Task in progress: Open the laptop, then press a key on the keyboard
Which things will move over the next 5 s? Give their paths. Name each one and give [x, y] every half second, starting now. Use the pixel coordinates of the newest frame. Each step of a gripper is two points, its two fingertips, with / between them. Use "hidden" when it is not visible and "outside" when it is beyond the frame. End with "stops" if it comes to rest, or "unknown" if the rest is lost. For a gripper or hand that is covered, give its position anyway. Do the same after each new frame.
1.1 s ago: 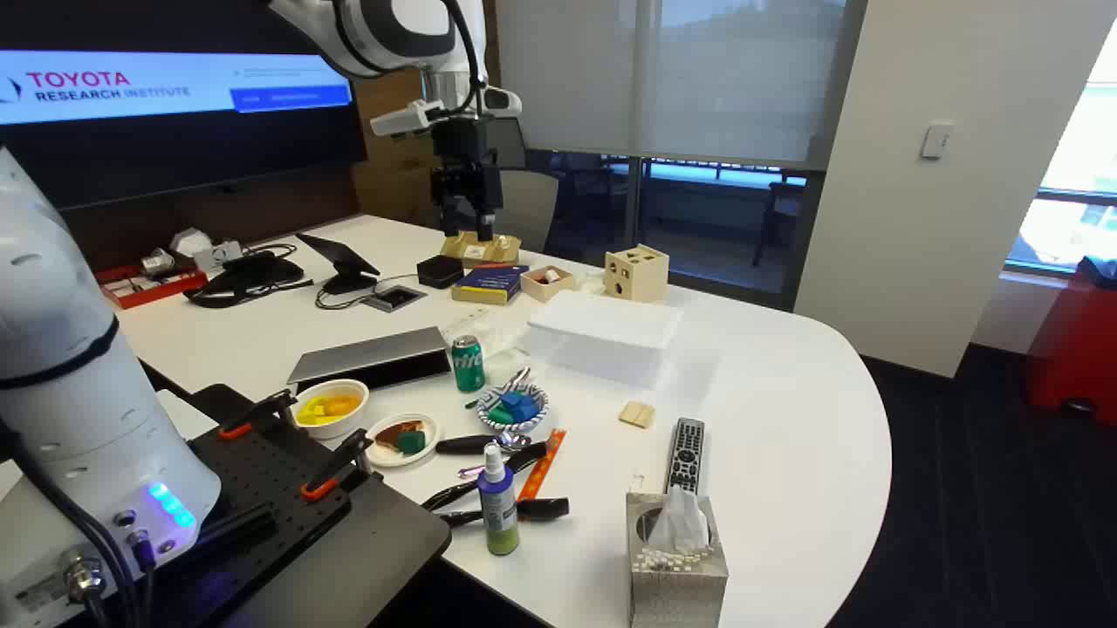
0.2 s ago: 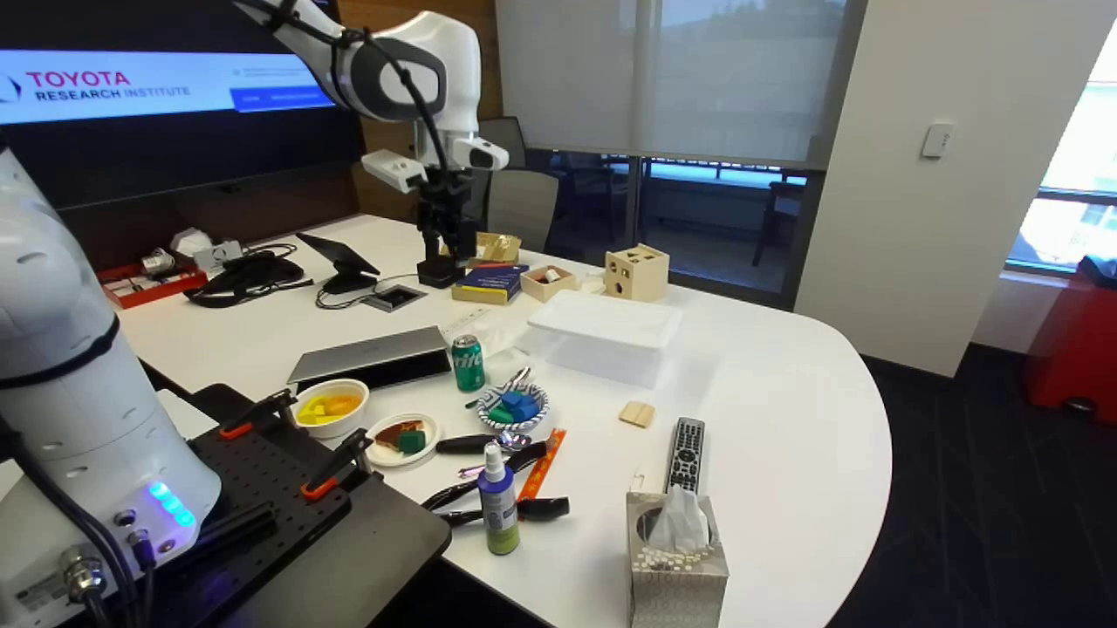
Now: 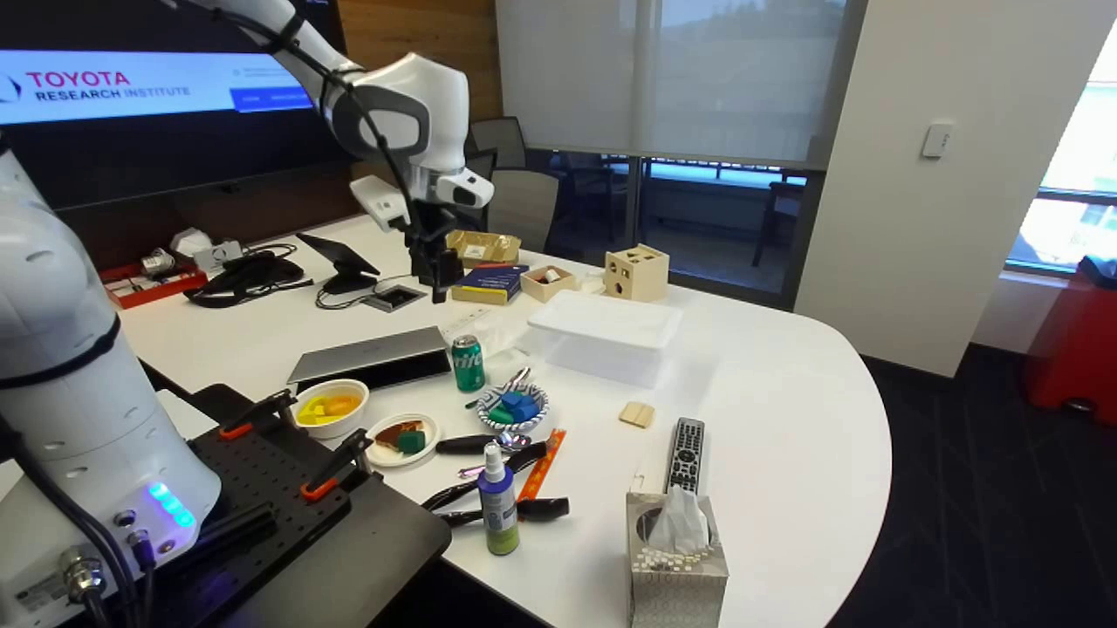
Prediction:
gray laptop: [370, 361] [370, 361] [370, 361] [370, 361] [370, 361] [370, 361] [370, 361] [370, 360] [369, 355] [368, 347] [366, 338]
gripper: [440, 301]/[419, 276] [400, 325]/[388, 290] [394, 343]/[386, 307] [392, 371]/[383, 337] [390, 377]/[382, 343] [391, 373]/[380, 340] [392, 365]/[380, 333] [392, 359]/[377, 328] [394, 340]/[373, 311] [391, 314]/[365, 288] [388, 294]/[359, 272]

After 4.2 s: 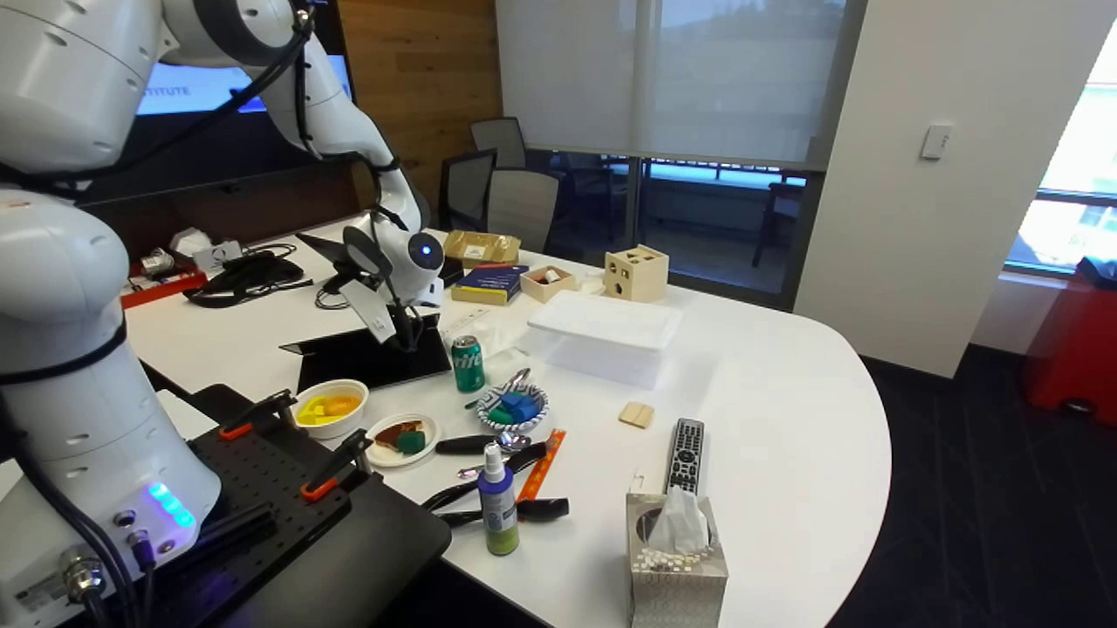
gray laptop: [368, 352] [367, 343] [366, 335] [365, 326] stops
gripper: [392, 329]/[369, 301] [390, 306]/[363, 281] [387, 286]/[356, 266] [386, 273]/[355, 255] [389, 271]/[359, 253] [416, 272]/[387, 255] [424, 308]/[399, 293] [398, 343]/[390, 338] [383, 355]/[383, 355] stops

